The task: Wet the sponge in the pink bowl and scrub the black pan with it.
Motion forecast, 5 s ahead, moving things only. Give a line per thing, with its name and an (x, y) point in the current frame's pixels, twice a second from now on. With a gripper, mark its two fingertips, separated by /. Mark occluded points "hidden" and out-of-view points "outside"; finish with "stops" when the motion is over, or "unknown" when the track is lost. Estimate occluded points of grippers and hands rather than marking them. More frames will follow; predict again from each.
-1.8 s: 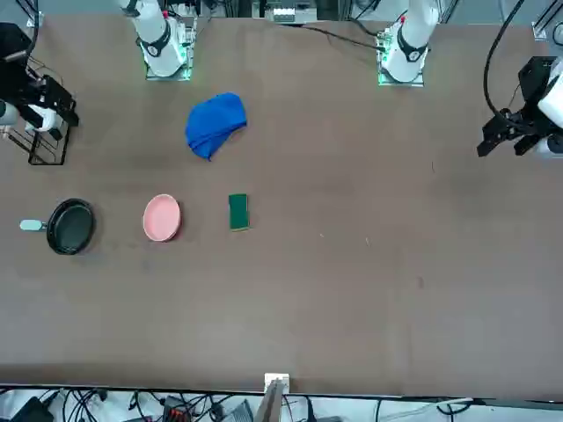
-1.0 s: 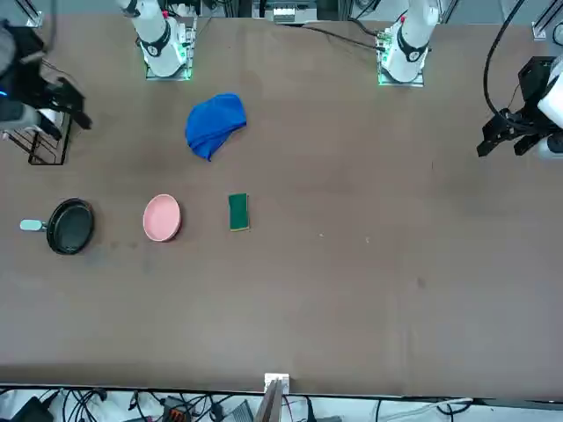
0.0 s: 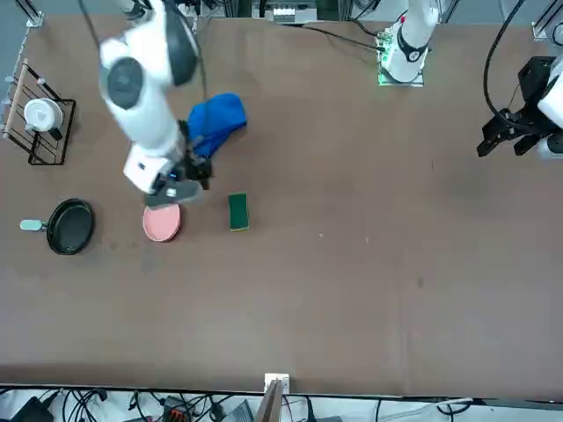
left gripper: (183, 190)/(208, 188) (227, 198)/(252, 196) (228, 206)/(252, 205) (229, 211)/(252, 210) (229, 214)/(251, 213) stops

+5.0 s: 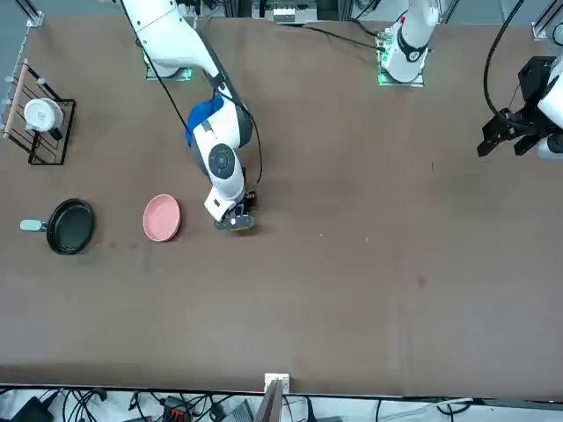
green and yellow sponge: (238, 212) (238, 212) (239, 212) (238, 211) (215, 211) (186, 212) (167, 209) (161, 209) (157, 211) (159, 218) (161, 221)
left gripper: (233, 215)/(247, 214) (234, 215)/(246, 214) (234, 215)/(246, 214) (233, 213)/(245, 212) (210, 212)/(222, 211) (179, 210)/(193, 210) (161, 209)/(174, 207) (155, 210)/(168, 207) (151, 212)/(163, 209) (153, 219)/(165, 216) (155, 222)/(167, 219)

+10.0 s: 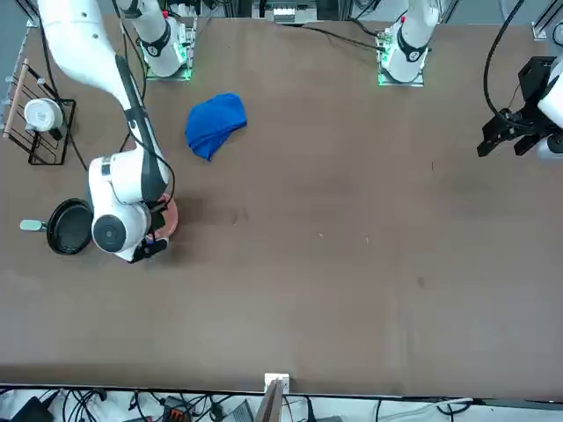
green and yellow sponge: (156, 217) (126, 215) (91, 218) (72, 221) (69, 222) (65, 223) (61, 226) (62, 231) (68, 231) (70, 222) (66, 221)
left gripper: (150, 218)/(162, 214) (120, 216)/(132, 212) (84, 219)/(97, 215) (65, 221)/(78, 217) (62, 223)/(75, 219) (58, 224)/(71, 220) (54, 227)/(67, 222) (55, 232)/(68, 227) (61, 232)/(74, 227) (62, 224)/(76, 218) (58, 222)/(72, 216)

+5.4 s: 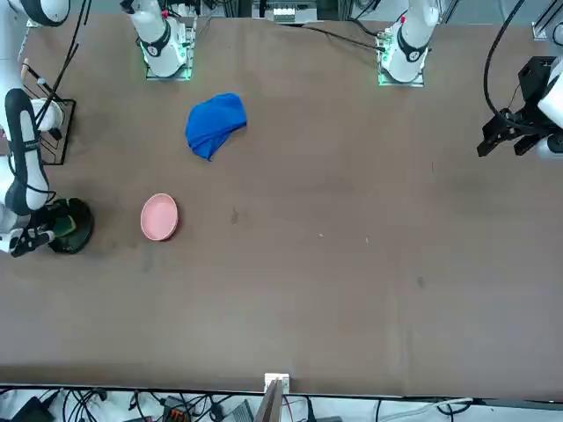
green and yellow sponge: (62, 221) (64, 227) (71, 231) (76, 225) (69, 216) (64, 221) (68, 228) (71, 236) (74, 230) (71, 222) (53, 224)
left gripper: (55, 222)/(69, 216) (57, 229)/(70, 222) (65, 233)/(77, 226) (69, 227)/(81, 220) (62, 219)/(74, 211) (58, 223)/(69, 215) (62, 230)/(73, 223) (65, 237)/(77, 230) (68, 232)/(79, 224) (65, 224)/(77, 216) (46, 225)/(58, 217)

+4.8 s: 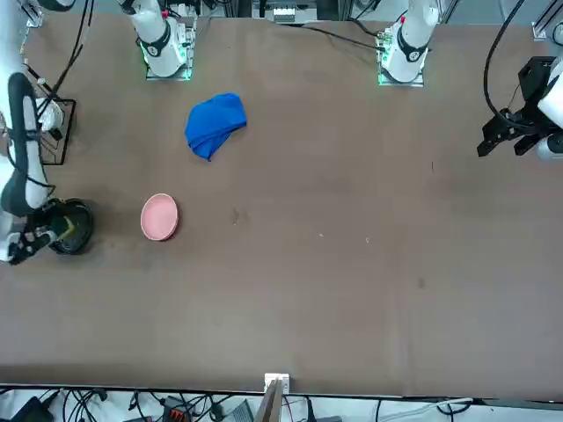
green and yellow sponge: (60, 223) (60, 224) (102, 221) (144, 219) (186, 218) (218, 220) (223, 219) (226, 220) (229, 219) stops
left gripper: (53, 225)/(65, 217) (53, 224)/(65, 216) (95, 222)/(108, 215) (137, 220)/(150, 214) (179, 218)/(192, 214) (212, 220)/(225, 218) (217, 220)/(230, 218) (220, 220)/(233, 219) (223, 220)/(236, 218) (226, 220)/(238, 217) (225, 220)/(240, 217)

